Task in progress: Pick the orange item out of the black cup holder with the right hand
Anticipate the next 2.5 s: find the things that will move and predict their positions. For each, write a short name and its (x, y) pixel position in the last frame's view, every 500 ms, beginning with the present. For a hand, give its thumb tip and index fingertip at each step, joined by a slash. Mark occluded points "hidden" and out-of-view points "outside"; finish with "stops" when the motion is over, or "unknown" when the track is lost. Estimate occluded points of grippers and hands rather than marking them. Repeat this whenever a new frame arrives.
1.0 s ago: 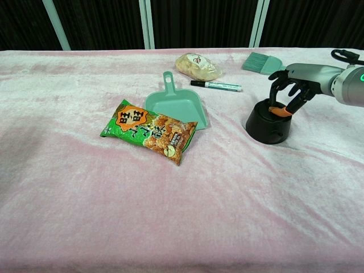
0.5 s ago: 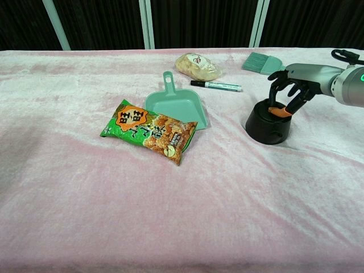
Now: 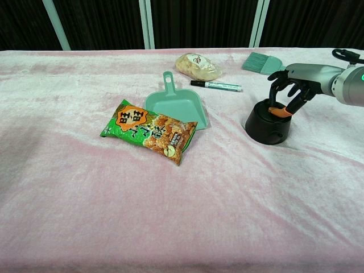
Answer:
round black teapot lid: (272, 112) (271, 110) (298, 91) (344, 105) (349, 139) (345, 144)
right robot hand: (271, 110)/(271, 107) (270, 107)/(270, 104) (296, 88)/(297, 84) (342, 101)/(344, 96) (348, 136)/(350, 131) (344, 142)/(346, 137)

